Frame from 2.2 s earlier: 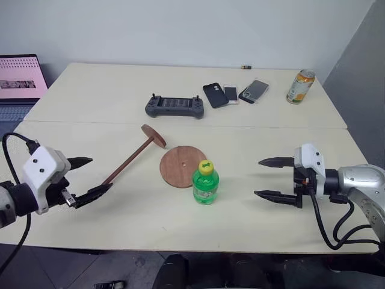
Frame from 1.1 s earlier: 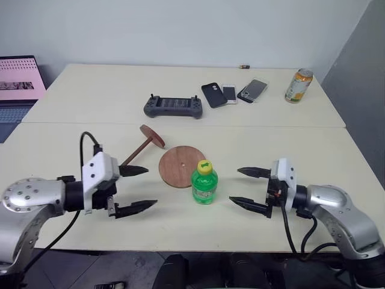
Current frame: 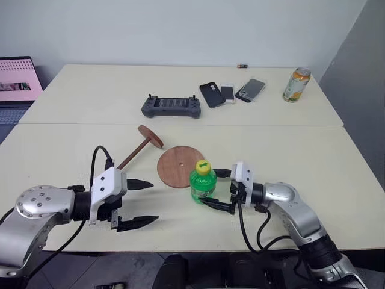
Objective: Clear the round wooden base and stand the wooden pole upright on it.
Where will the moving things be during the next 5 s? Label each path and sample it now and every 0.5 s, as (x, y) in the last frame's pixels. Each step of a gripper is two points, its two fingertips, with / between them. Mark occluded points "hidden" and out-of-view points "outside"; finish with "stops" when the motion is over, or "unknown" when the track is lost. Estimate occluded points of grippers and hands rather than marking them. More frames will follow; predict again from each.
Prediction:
green soda bottle with yellow cap: (203, 182) (202, 180) (219, 164) (249, 153) (281, 145) (307, 139) (307, 139) (312, 140) (310, 140) stops
left gripper: (154, 185)/(159, 217) (153, 183)/(158, 215) (163, 165)/(171, 197) (183, 157)/(192, 187) (205, 151)/(215, 180) (218, 145)/(228, 172) (192, 137)/(206, 161) (129, 132)/(148, 153) (121, 141)/(138, 158) (130, 151)/(143, 164) (135, 154)/(144, 163)
right gripper: (205, 171)/(199, 199) (203, 171)/(194, 197) (221, 156)/(209, 179) (252, 147)/(236, 164) (284, 140)/(264, 151) (312, 140)/(289, 146) (324, 166)/(300, 176) (249, 159)/(241, 188) (226, 161)/(220, 192) (222, 163)/(214, 194) (223, 163)/(215, 194)

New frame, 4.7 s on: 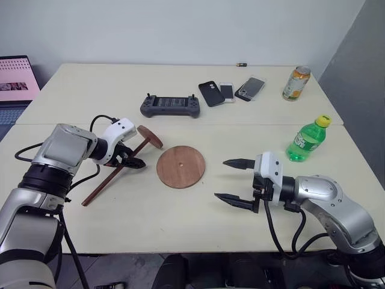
wooden pole with disc top: (131, 157) (135, 160) (160, 93) (171, 84) (174, 90) (178, 99) (181, 107) (181, 108) stops
left gripper: (135, 154)/(146, 165) (136, 155)/(143, 162) (157, 96)/(166, 102) (170, 90)/(179, 94) (175, 98)/(183, 102) (179, 107)/(186, 110) (183, 113)/(190, 115) (183, 115)/(190, 117) stops
right gripper: (222, 163)/(214, 194) (223, 163)/(215, 194) (234, 158)/(225, 188) (238, 155)/(227, 185) (235, 155)/(224, 185) (233, 159)/(222, 189) (231, 163)/(221, 193) stops

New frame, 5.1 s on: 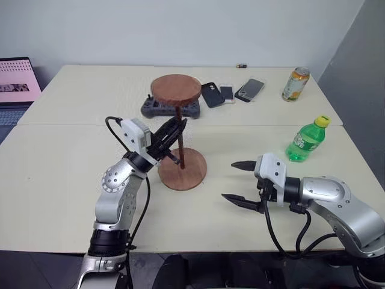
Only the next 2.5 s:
green soda bottle with yellow cap: (309, 140) (306, 140) (302, 141) stops
wooden pole with disc top: (179, 110) (173, 113) (175, 117) (176, 118) (174, 118) (171, 117)
left gripper: (180, 116)/(187, 119) (177, 120)/(183, 123) (178, 123)/(185, 127) (178, 125)/(185, 128) (178, 125)/(184, 130) (177, 126)/(183, 131)

